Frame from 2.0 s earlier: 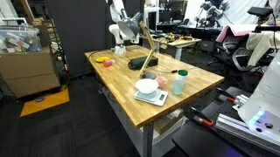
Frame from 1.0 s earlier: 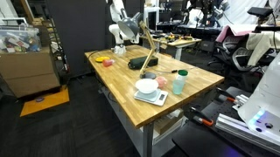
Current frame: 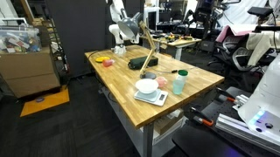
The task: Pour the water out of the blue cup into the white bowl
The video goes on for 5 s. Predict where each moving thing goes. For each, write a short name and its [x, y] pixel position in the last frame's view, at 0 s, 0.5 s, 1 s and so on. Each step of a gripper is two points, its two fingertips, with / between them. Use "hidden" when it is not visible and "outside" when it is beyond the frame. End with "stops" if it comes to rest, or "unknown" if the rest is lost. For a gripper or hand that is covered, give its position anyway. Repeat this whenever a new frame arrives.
gripper: [203, 38]/[187, 33] [207, 46]/[190, 41] [203, 45]/[188, 40] [200, 55]/[188, 49] [199, 56]/[187, 50] [195, 57]/[184, 50] [191, 69]/[181, 63] [192, 80]/[182, 74] [192, 79]/[181, 74] [188, 80]/[179, 74] [189, 85]/[180, 80]

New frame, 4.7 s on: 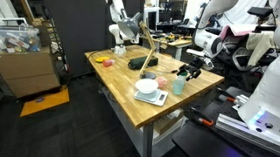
translucent blue cup: [178, 87] [178, 87] [178, 87] [177, 87] [177, 87] [177, 87] [177, 87] [178, 86] [178, 86] [175, 83] [171, 80]
gripper: [187, 81]/[178, 76] [189, 86]/[181, 82] [186, 86]/[178, 82] [182, 88]/[174, 84] [182, 89]/[174, 85] [182, 89]/[174, 86] [180, 91]/[174, 88] [180, 91]/[174, 88] [183, 90]/[176, 88] [179, 87]/[172, 85] [175, 85]/[168, 82]

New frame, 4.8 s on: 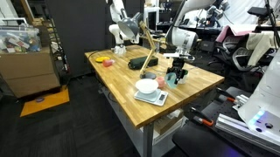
translucent blue cup: [171, 80] [171, 81] [166, 79] [159, 75] [156, 74] [155, 73] [153, 75] [156, 79] [153, 75] [151, 72] [152, 71]
gripper: [176, 84]/[169, 82] [175, 85]/[168, 83] [171, 83]/[164, 81] [163, 79]/[157, 77] [162, 77]/[156, 75] [161, 75]/[155, 73] [160, 77]/[153, 76] [162, 80]/[155, 80] [160, 76]/[153, 76] [158, 71]/[151, 71] [158, 69]/[151, 70]

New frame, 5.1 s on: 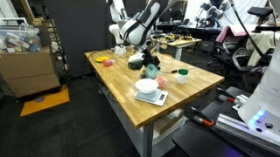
translucent blue cup: [152, 71] [153, 70] [154, 69] [154, 69] [153, 68] [152, 70] [159, 73] [170, 79] [176, 83] [169, 79] [169, 79]
gripper: [159, 69]/[152, 70] [160, 69]/[154, 69] [161, 68]/[154, 69] [161, 67]/[154, 68] [160, 67]/[154, 67] [159, 69]/[153, 70] [164, 74]/[158, 75] [176, 81]/[169, 80] [183, 89]/[177, 87] [171, 84]/[167, 81] [167, 83]/[163, 78]

